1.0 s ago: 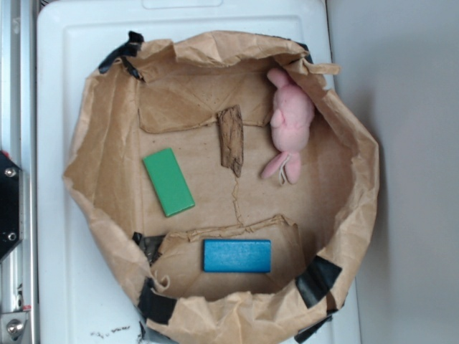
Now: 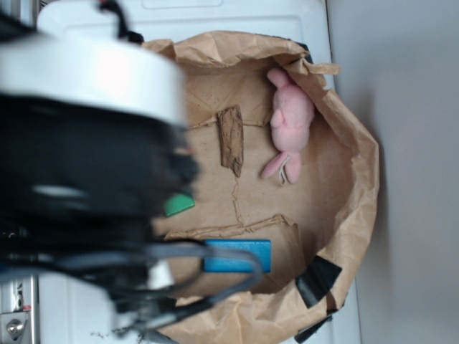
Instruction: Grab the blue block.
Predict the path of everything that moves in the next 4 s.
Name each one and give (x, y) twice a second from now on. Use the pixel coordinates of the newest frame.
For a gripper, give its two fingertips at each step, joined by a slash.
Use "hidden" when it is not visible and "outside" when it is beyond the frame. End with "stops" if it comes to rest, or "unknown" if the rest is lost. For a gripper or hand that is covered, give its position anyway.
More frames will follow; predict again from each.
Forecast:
blue rectangular block: (237, 256) (237, 256) (237, 256) (237, 256) (238, 266) (239, 293) (234, 285) (225, 256) (207, 173)
black robot gripper: (169, 138)/(165, 222) (210, 124)/(204, 229) (208, 129)/(197, 233) (233, 171)/(217, 256) (256, 221)/(242, 290) (260, 271)/(254, 311) (258, 266)/(256, 302) (251, 234)/(252, 272) (233, 147)/(239, 190)

